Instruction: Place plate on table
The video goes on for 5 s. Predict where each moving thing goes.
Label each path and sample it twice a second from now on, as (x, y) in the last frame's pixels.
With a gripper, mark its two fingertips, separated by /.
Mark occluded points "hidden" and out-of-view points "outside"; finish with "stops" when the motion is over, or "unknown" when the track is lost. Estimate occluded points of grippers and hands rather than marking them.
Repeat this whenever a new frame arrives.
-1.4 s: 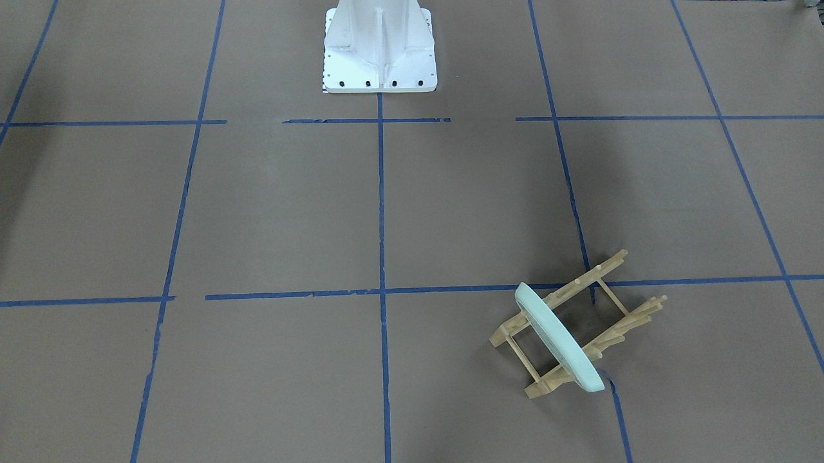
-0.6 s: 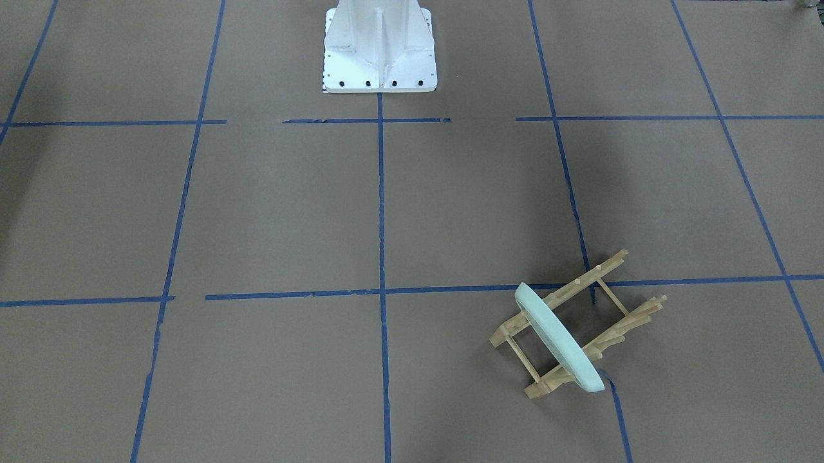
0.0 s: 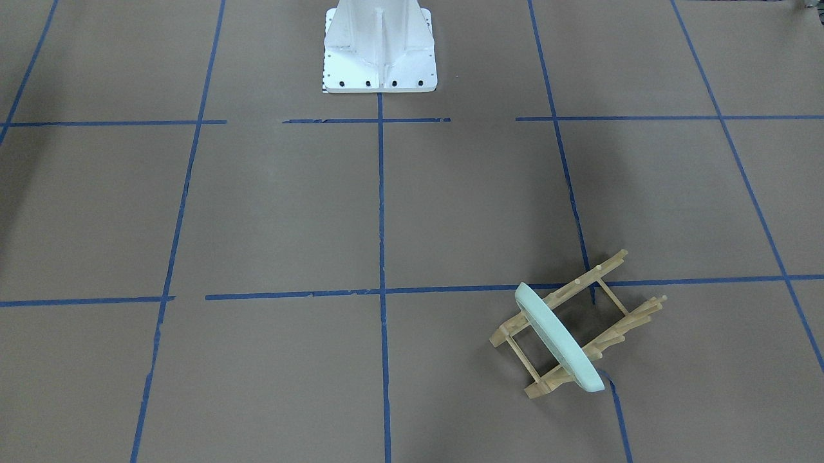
pale green plate: (559, 337) (559, 337) (559, 337) (559, 337) (559, 337) (559, 337) (559, 338) (561, 340) (559, 333) (553, 309) (546, 284)
robot's left gripper: outside outside/(810, 182) (769, 199)/(756, 185) (661, 230)/(658, 221) (599, 272)/(592, 268) (581, 307)/(571, 308) (569, 332)/(560, 336) (566, 340)/(560, 343) (560, 338)/(559, 338) (554, 317)/(553, 317) (552, 282)/(551, 282)

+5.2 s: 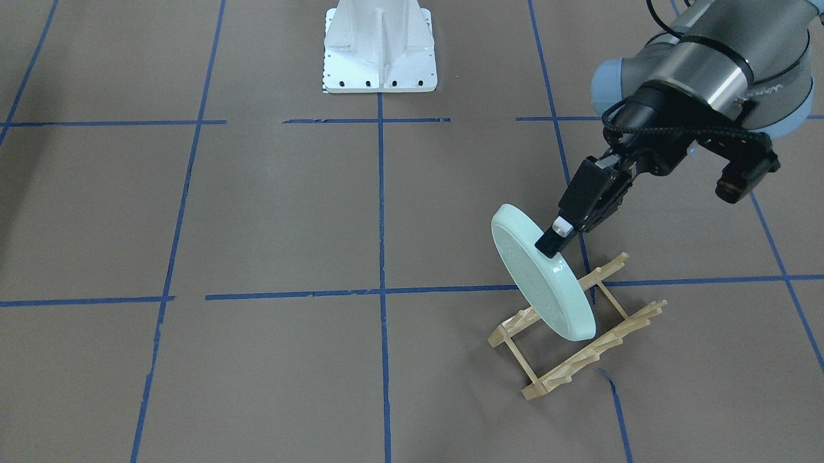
pale green plate: (543, 273) (509, 226) (478, 182) stops
robot's left gripper: (544, 255)/(544, 254) (497, 202)/(496, 202) (458, 197)/(457, 198) (450, 202)/(449, 202) (444, 194)/(441, 197) (472, 196)/(441, 216) (662, 239)/(601, 251) outside outside outside outside

